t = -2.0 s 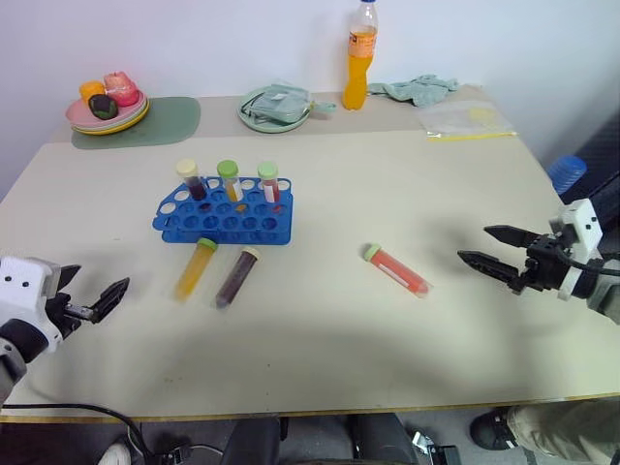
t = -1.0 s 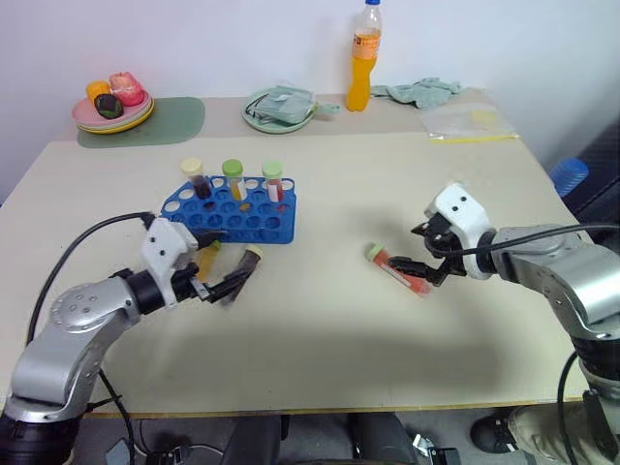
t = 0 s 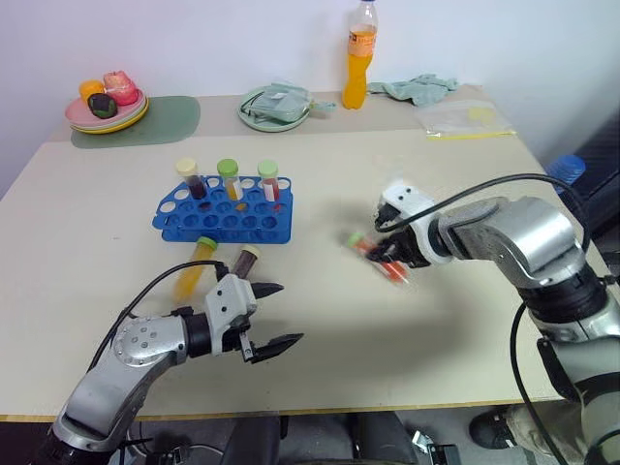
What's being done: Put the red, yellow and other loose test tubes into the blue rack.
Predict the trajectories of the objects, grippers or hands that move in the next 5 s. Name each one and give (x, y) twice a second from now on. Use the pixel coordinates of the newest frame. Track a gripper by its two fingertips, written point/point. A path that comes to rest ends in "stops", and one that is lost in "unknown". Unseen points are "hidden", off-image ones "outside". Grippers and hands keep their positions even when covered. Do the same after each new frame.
red test tube with green cap: (378, 259) (274, 166) (256, 199) (255, 197) (252, 202) (257, 207) (261, 211) (261, 211) (261, 211) (259, 211) (267, 210)
yellow test tube with green cap: (196, 269) (196, 269) (189, 269) (189, 269) (189, 269) (189, 269) (189, 269) (189, 269) (189, 269) (185, 259) (214, 186)
left gripper: (284, 288)/(304, 334) (188, 243)/(225, 258) (160, 241)/(200, 254) (162, 239)/(202, 253) (165, 240)/(204, 253) (166, 241)/(205, 255) (165, 239)/(205, 253) (170, 246)/(204, 261) (176, 253)/(202, 270) (174, 252)/(194, 260) (201, 182)/(225, 185)
right gripper: (380, 244)/(366, 256) (284, 155)/(263, 162) (262, 188)/(244, 197) (259, 182)/(244, 192) (253, 184)/(236, 196) (256, 167)/(228, 191) (272, 147)/(234, 180) (298, 192)/(272, 232) (323, 237)/(310, 283) (324, 243)/(311, 290) (318, 240)/(304, 286)

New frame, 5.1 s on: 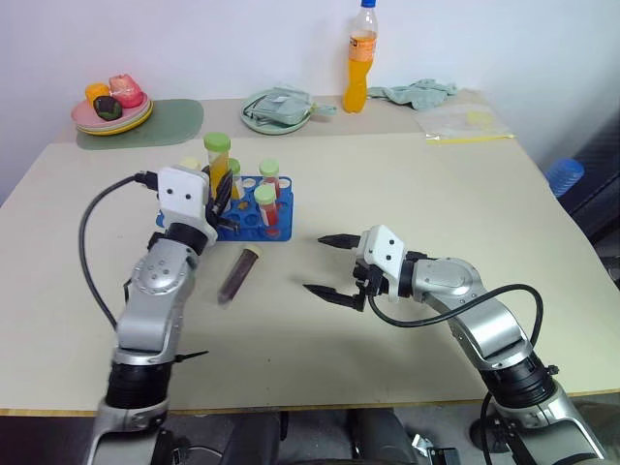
yellow test tube with green cap: (220, 171) (226, 186) (231, 189) (232, 192) (229, 200) (226, 209) stops
dark test tube with cream cap: (238, 275) (238, 275) (238, 275) (238, 275) (238, 275) (238, 275) (238, 275) (231, 262) (212, 230) (193, 198) (192, 186)
left gripper: (206, 169)/(232, 171) (214, 183)/(237, 183) (218, 187)/(240, 186) (219, 189)/(240, 189) (204, 173)/(237, 177) (190, 169)/(236, 177) (215, 238)/(250, 250) (220, 255)/(246, 264) (200, 222)/(225, 227) (180, 189)/(203, 190) (179, 179)/(202, 179)
right gripper: (317, 239)/(302, 285) (321, 240)/(304, 283) (321, 238)/(304, 282) (320, 237)/(303, 281) (320, 237)/(304, 282) (323, 239)/(307, 283) (334, 245)/(322, 291) (337, 249)/(326, 296) (331, 248)/(320, 295) (325, 247)/(313, 293) (322, 245)/(309, 291)

